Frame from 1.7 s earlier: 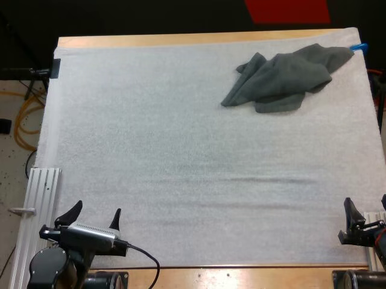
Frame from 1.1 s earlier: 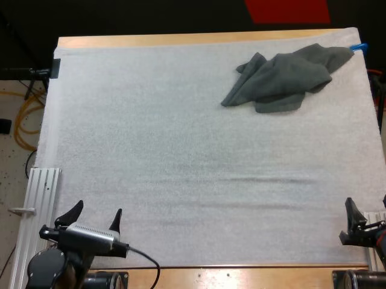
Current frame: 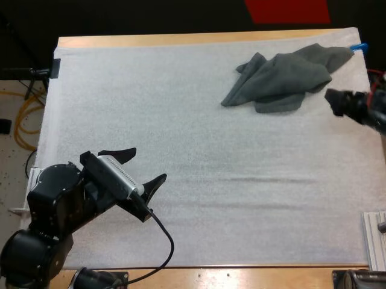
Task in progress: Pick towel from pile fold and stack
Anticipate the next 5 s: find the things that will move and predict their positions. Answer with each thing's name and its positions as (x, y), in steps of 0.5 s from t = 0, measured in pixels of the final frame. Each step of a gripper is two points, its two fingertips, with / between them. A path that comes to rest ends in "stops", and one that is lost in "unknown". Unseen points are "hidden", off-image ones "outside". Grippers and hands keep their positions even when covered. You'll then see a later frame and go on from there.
dark gray towel: (274, 79) (274, 79) (273, 79) (286, 51) (293, 55) (250, 122) (194, 156) (186, 170) (184, 173) (183, 172) (182, 165)
dark gray towel: (303, 76) (302, 76) (302, 75) (315, 48) (322, 51) (274, 110) (215, 138) (210, 152) (209, 155) (207, 149) (201, 121)
robot's left gripper: (137, 155)/(164, 175) (139, 153)/(166, 172) (139, 153)/(166, 172) (139, 153)/(166, 172) (130, 159)/(157, 179) (121, 186)/(148, 206) (121, 186)/(148, 206) (121, 193)/(148, 212) stops
robot's right gripper: (330, 96)/(361, 90) (297, 91)/(322, 92) (293, 82)/(307, 89) (305, 51)/(308, 51) (333, 34)/(337, 32) (264, 108)/(267, 106) (246, 135)/(267, 111) (246, 165)/(262, 145) (223, 180)/(237, 166) (219, 164)/(220, 163) (214, 93)/(215, 92)

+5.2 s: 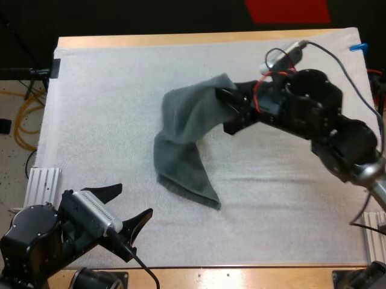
dark gray towel: (198, 110) (222, 113) (251, 103) (297, 57) (321, 52) (322, 66) stops
robot's left gripper: (121, 193)/(148, 212) (121, 193)/(148, 212) (123, 194)/(149, 213) (124, 196)/(151, 213) (125, 193)/(151, 207) (125, 188)/(151, 204) (127, 190)/(153, 205) (127, 200)/(152, 214) (127, 200)/(153, 214) (127, 201)/(153, 215) (128, 213)/(153, 225)
robot's right gripper: (220, 86)/(221, 85) (235, 114)/(236, 113) (273, 76)/(273, 75) (324, 13)/(326, 13) (334, 39)/(345, 37) (307, 47)/(350, 35) (262, 118)/(296, 96) (245, 181)/(273, 163) (228, 204)/(250, 187) (204, 206)/(229, 194) (211, 205)/(217, 203)

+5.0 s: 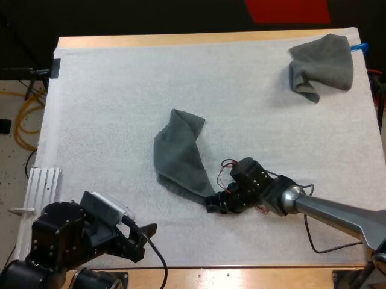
dark gray towel: (182, 161) (186, 158) (210, 147) (250, 160) (210, 183) (184, 197) (181, 202) (181, 202) (180, 201) (191, 184) (238, 139)
robot's right gripper: (211, 205)/(217, 203) (208, 193)/(209, 193) (233, 134)/(233, 134) (245, 133)/(245, 133) (166, 186)/(166, 185) (157, 196)/(160, 184) (192, 171)/(209, 152) (221, 202)/(240, 194) (208, 190)/(219, 190) (223, 148)/(223, 148) (253, 109)/(254, 109)

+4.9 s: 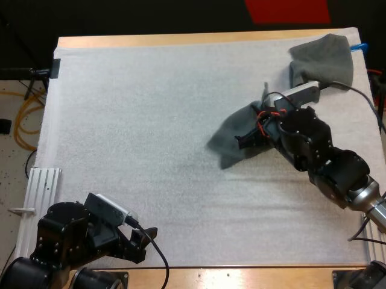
dark gray towel: (242, 132) (222, 166) (187, 176) (179, 183) stops
robot's left gripper: (129, 218)/(154, 229) (129, 218)/(154, 229) (129, 218)/(154, 229) (129, 218)/(154, 229) (129, 218)/(154, 229) (129, 218)/(154, 229) (129, 218)/(154, 229) (129, 218)/(154, 229) (129, 217)/(154, 231) (137, 212)/(161, 227) (137, 212)/(161, 227)
robot's right gripper: (256, 106)/(256, 106) (194, 171)/(194, 170) (157, 166)/(160, 161) (162, 194)/(171, 170) (198, 171)/(204, 154) (232, 153)/(245, 141) (219, 176)/(229, 166) (219, 170)/(222, 168) (244, 169)/(244, 169) (235, 163)/(236, 161) (228, 175)/(237, 162)

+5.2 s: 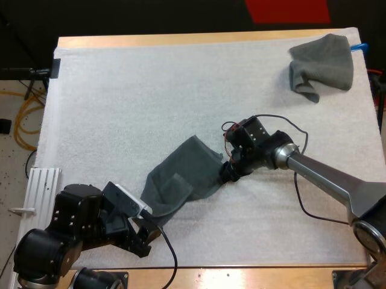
dark gray towel: (178, 184) (178, 184) (184, 187) (194, 191) (202, 194) (207, 194) (207, 194) (207, 194) (209, 194) (218, 185) (222, 190)
robot's left gripper: (137, 212)/(161, 227) (137, 212)/(161, 226) (137, 210)/(161, 224) (153, 207)/(173, 229) (193, 213)/(211, 236) (201, 224)/(219, 246) (210, 217)/(228, 237) (209, 219)/(227, 239) (217, 230)/(217, 230) (220, 188)/(220, 188) (208, 197)/(208, 197)
robot's right gripper: (226, 174)/(235, 161) (221, 175)/(224, 169) (227, 168)/(228, 167) (251, 190)/(251, 189) (271, 183)/(271, 182) (274, 180)/(274, 180) (273, 180)/(274, 179) (272, 180)/(273, 179) (272, 179)/(272, 179) (278, 137)/(279, 136) (271, 162)/(272, 161)

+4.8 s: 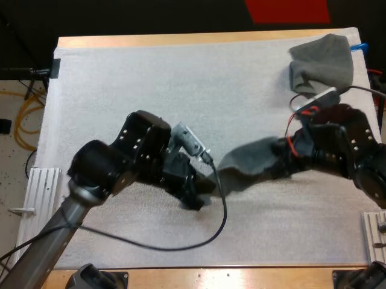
dark gray towel: (228, 173) (214, 216) (216, 199) (218, 182) (218, 173) stops
robot's left gripper: (215, 185)/(215, 185) (201, 204)/(201, 204) (200, 162)/(200, 163) (198, 134)/(198, 134) (194, 123)/(195, 124) (176, 96)/(195, 106) (150, 97)/(173, 108) (114, 167)/(147, 178) (117, 218)/(146, 222) (135, 217)/(161, 222) (135, 217)/(161, 222)
robot's right gripper: (275, 141)/(276, 140) (274, 187)/(275, 186) (264, 156)/(265, 155) (264, 130)/(264, 129) (265, 121)/(266, 121) (257, 113)/(281, 105) (276, 115)/(303, 102) (304, 162)/(332, 149) (297, 208)/(322, 200) (270, 205)/(291, 206) (260, 198)/(276, 200)

